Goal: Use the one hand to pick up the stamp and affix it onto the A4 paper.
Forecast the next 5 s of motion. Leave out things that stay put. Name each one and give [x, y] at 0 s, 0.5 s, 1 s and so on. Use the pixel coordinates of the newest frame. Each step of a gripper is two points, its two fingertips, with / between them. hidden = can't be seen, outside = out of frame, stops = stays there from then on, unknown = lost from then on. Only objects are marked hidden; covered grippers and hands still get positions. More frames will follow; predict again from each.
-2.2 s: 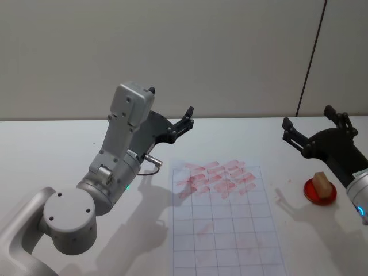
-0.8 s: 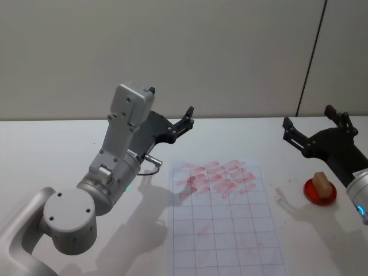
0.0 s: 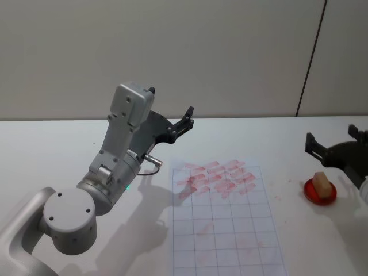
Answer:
wooden stamp: [322, 185] [322, 185] [322, 185] [322, 185] [322, 187] [322, 188] [322, 190] [323, 179] [305, 167] [278, 164] [258, 181]
robot's right gripper: [309, 139]/[348, 131] [315, 162]/[353, 156] [312, 175]/[349, 168] [309, 183]/[342, 177] [313, 187]/[329, 183] [315, 190]/[324, 188] [316, 196]/[324, 195] [319, 187]/[327, 186] [304, 158]/[313, 156] [270, 170]/[278, 166] [250, 189]/[258, 185]

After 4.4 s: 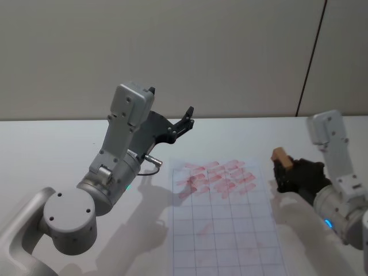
wooden stamp: [282, 161] [262, 178] [248, 188] [244, 188] [244, 187] [245, 175] [261, 148] [290, 146] [319, 163] [329, 176] [329, 180]
A4 grid paper: [223, 220] [222, 219] [220, 219] [216, 219] [214, 218] [212, 215] stops
robot's right gripper: [277, 165]/[285, 162] [253, 186]/[260, 182] [243, 193]/[251, 190] [239, 197]/[246, 194] [239, 197]/[246, 195] [238, 184]/[245, 182] [254, 146]/[262, 143] [289, 151]/[297, 149] [313, 168]/[321, 166] [324, 181]/[332, 180] [316, 186]/[337, 182]

